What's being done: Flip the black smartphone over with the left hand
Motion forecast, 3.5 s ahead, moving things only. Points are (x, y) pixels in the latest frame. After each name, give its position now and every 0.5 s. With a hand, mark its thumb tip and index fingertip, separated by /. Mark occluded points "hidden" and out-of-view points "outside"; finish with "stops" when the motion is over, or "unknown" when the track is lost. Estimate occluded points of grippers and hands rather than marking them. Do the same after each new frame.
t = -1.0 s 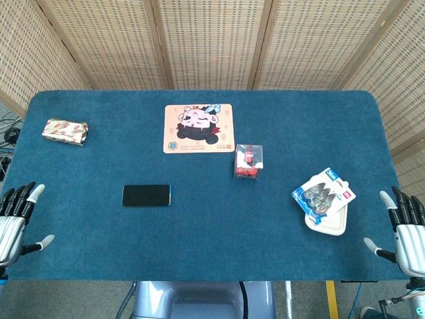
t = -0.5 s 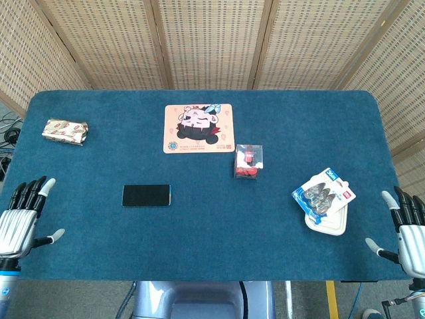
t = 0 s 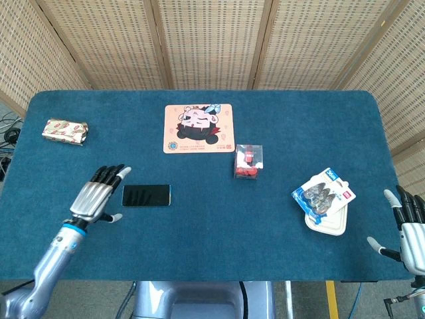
black smartphone with light blue back: (147, 195) (147, 195) (147, 195) (149, 196) (164, 197) (171, 197) (152, 200) (140, 203)
left hand: (121, 216)/(129, 169) (159, 210)/(167, 183) (164, 208)/(170, 181) (167, 209)/(172, 183) (178, 209)/(184, 181) (178, 209)/(183, 180) (148, 209)/(146, 169) (112, 209)/(107, 161)
right hand: (369, 238)/(386, 191) (371, 237)/(390, 189) (373, 235)/(392, 189) (375, 235)/(395, 188) (374, 235)/(394, 189) (372, 236)/(391, 189) (369, 237)/(386, 191) (368, 238)/(384, 191)

